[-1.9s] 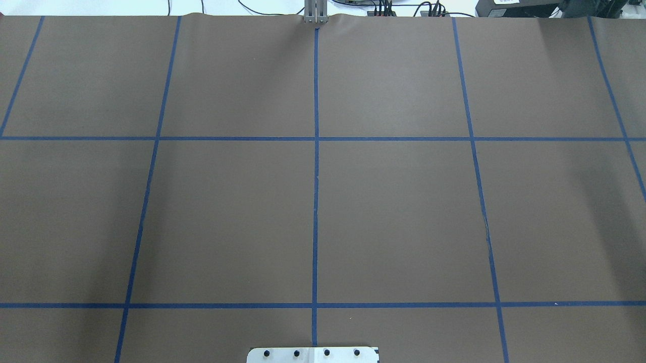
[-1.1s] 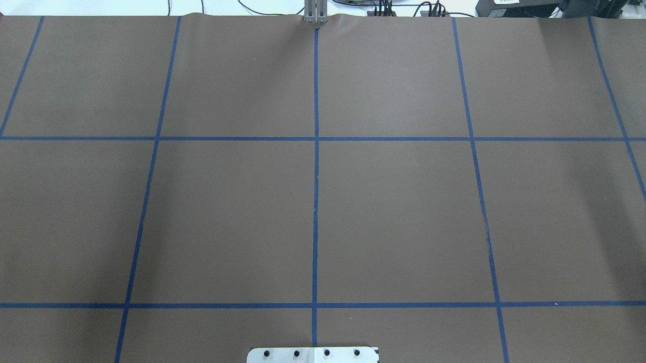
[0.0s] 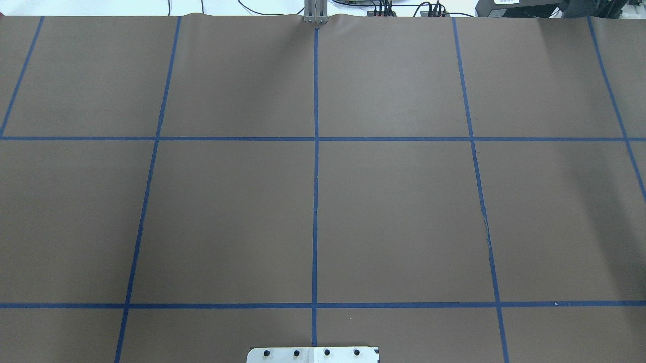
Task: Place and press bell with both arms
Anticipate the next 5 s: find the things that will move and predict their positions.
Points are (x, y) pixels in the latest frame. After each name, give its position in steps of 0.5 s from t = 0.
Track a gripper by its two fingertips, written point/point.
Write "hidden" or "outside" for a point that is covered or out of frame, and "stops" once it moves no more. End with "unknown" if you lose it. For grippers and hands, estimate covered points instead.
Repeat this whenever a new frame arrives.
robot's left gripper: outside outside outside/(14, 245) outside/(10, 292) outside outside outside outside outside outside outside

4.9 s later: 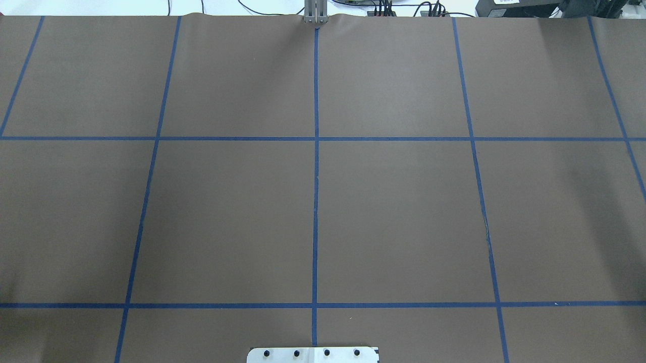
light blue bell: hidden hidden hidden hidden hidden hidden hidden (96, 142) (200, 112) (259, 118) (308, 130)
robot's left gripper: outside outside outside outside outside outside outside/(7, 203) (65, 148)/(99, 138) (189, 102)/(220, 99) (264, 107)/(291, 107) (298, 123)/(322, 124)

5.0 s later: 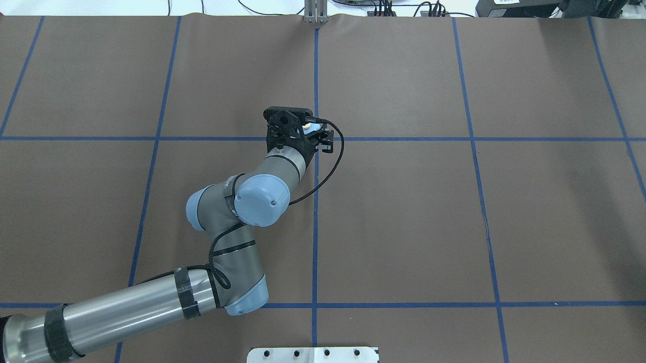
light blue bell: (311, 131) (319, 144) (320, 147) (320, 147) hidden (320, 147) stops
robot's left gripper: (299, 123)/(323, 125) (302, 131)/(325, 133) (306, 131)/(329, 133) (310, 130)/(333, 133) (309, 128)/(343, 131) (302, 90)/(337, 96) (258, 56)/(293, 66) (196, 45)/(231, 59) (117, 43)/(151, 61) (20, 59)/(54, 80) outside/(9, 113)
robot's right gripper: outside outside outside outside outside outside (612, 92)/outside (482, 84)/(517, 88) (408, 106)/(408, 106) (356, 118)/(356, 118) (330, 122)/(330, 122)

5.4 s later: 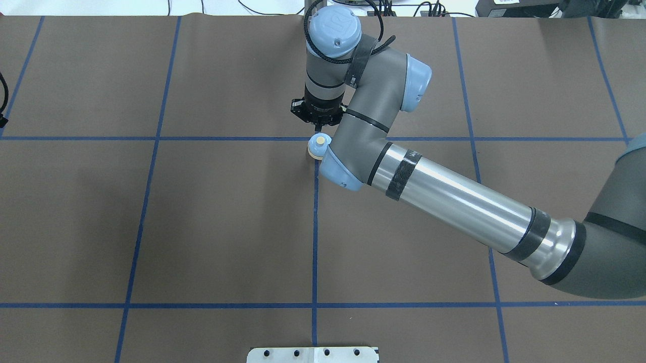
robot's left gripper: outside/(2, 124) outside/(1, 123) outside/(2, 124) outside/(2, 123) outside outside outside outside outside outside outside
robot's right gripper: (319, 128)/(319, 128) (320, 136)/(320, 136) (324, 140)/(324, 140) (321, 130)/(322, 130) (333, 106)/(356, 110) (418, 97)/(460, 99) (534, 94)/(574, 90) (638, 122)/outside outside outside outside

